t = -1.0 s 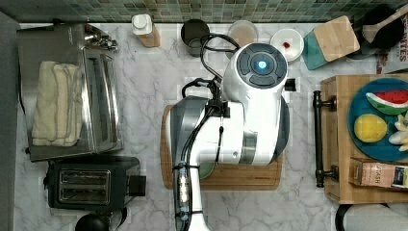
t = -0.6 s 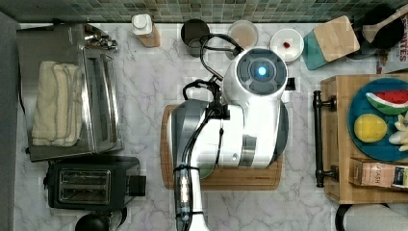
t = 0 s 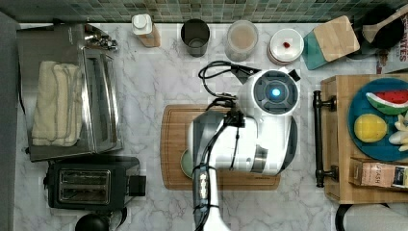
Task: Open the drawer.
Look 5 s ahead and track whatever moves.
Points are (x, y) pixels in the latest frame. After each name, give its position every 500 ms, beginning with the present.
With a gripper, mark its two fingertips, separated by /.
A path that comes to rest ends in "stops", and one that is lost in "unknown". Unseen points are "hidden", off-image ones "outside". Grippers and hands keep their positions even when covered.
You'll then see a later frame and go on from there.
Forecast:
gripper: (262, 109)/(232, 101) (296, 111)/(265, 109) (328, 108)/(297, 103) (330, 111)/(299, 108) (334, 123)/(303, 122) (335, 132)/(305, 130) (328, 130)/(299, 127) (331, 138)/(303, 134) (325, 143)/(299, 135) (323, 143)/(297, 138) (320, 144)/(295, 135)

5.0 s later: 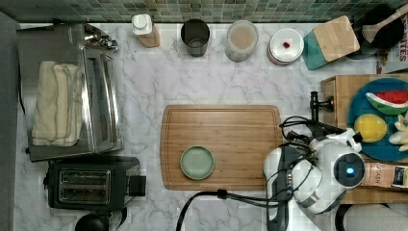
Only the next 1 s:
wooden drawer with black handle: (371, 139) (334, 139) (314, 139)
gripper: (320, 144)/(295, 135) (280, 140)/(256, 129) (254, 139)/(229, 133)

